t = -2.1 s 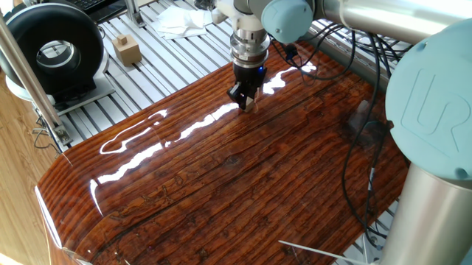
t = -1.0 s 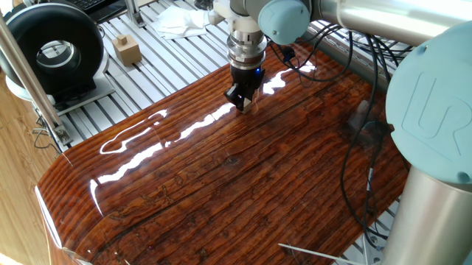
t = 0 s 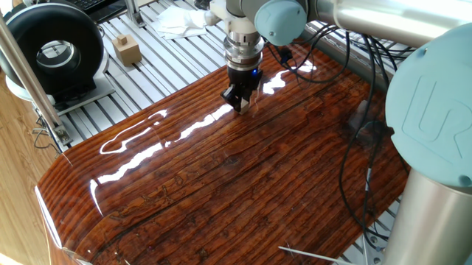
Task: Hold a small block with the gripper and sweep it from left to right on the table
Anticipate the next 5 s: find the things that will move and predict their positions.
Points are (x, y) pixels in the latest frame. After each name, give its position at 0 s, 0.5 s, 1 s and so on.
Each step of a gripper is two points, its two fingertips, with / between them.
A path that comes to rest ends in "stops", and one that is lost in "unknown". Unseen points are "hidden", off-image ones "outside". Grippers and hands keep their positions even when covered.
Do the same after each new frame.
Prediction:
small wooden block: (241, 106) (240, 107) (239, 107) (237, 108) (237, 108) (235, 109) (235, 109) (233, 110) stops
gripper: (242, 107)/(242, 106) (240, 107)/(241, 107) (239, 108)/(239, 107) (237, 108)/(237, 108) (235, 109)/(236, 109) (234, 110)/(235, 109) (233, 110)/(233, 110) (232, 111)/(232, 110) stops

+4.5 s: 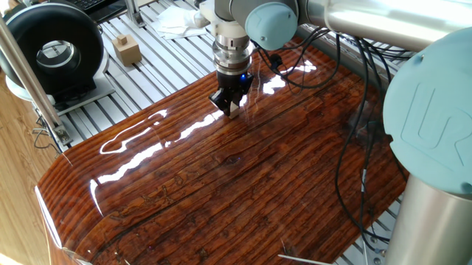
small wooden block: (232, 110) (231, 110) (231, 110) (230, 111) (227, 112) (225, 113) (224, 113) (222, 114) (220, 115) (216, 117) (214, 117)
gripper: (230, 111)/(230, 111) (229, 111)/(230, 111) (228, 112)/(229, 112) (227, 112)/(228, 112) (225, 113)/(226, 113) (223, 114)/(224, 114) (222, 114)/(222, 114) (221, 115)/(221, 115) (218, 117)/(218, 116) (215, 118)/(215, 118) (209, 121)/(210, 120)

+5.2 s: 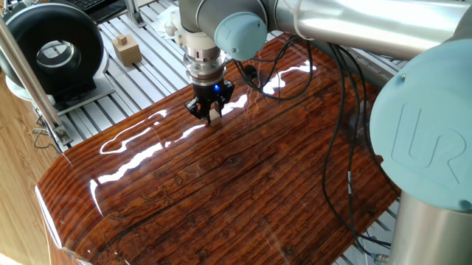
small wooden block: (214, 118) (212, 119) (210, 120) (208, 120) (205, 122) (198, 125) (191, 128) (186, 131) (183, 133) stops
gripper: (208, 121)/(209, 121) (207, 122)/(207, 122) (205, 123)/(206, 123) (203, 123)/(203, 123) (199, 125)/(200, 125) (197, 126)/(197, 126) (193, 128)/(193, 128) (185, 132)/(186, 132) (181, 134)/(182, 134) stops

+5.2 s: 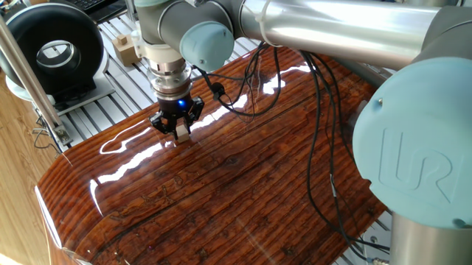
small wooden block: (182, 133) (182, 133) (179, 135) (175, 138) (173, 139) (168, 143) (168, 141) (170, 135) (176, 122) (173, 117) (170, 120)
gripper: (179, 136)/(179, 136) (175, 138)/(176, 138) (172, 139)/(172, 139) (170, 141)/(171, 141) (170, 143)/(170, 143) (167, 145)/(168, 144) (167, 143)/(167, 142) (170, 137)/(170, 137) (176, 124)/(177, 124) (173, 117)/(173, 117) (166, 127)/(167, 127)

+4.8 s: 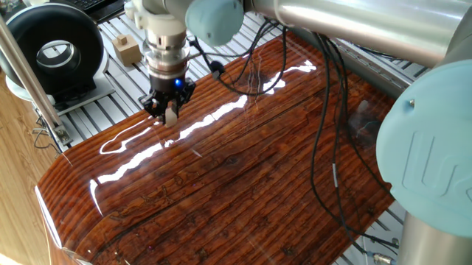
small wooden block: (170, 116) (170, 125) (170, 133) (170, 135) (171, 135) (172, 135) (172, 135) (172, 135) (171, 136) (171, 139) (170, 141)
gripper: (169, 119)/(169, 119) (167, 133)/(170, 132) (168, 137)/(171, 135) (169, 137)/(171, 136) (169, 137)/(171, 136) (171, 136)/(172, 136) (171, 136)/(172, 135) (172, 136)/(172, 135) (170, 138)/(172, 138) (164, 143)/(179, 136) (161, 145)/(180, 135)

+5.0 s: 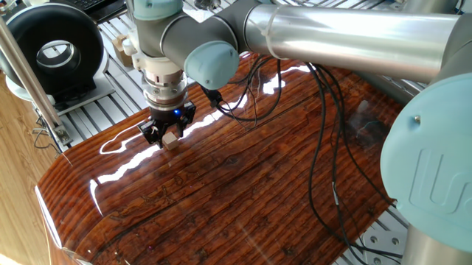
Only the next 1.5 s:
gripper: (161, 145)/(180, 135) (164, 140)/(175, 135) (171, 129)/(172, 129) (168, 121)/(168, 121)

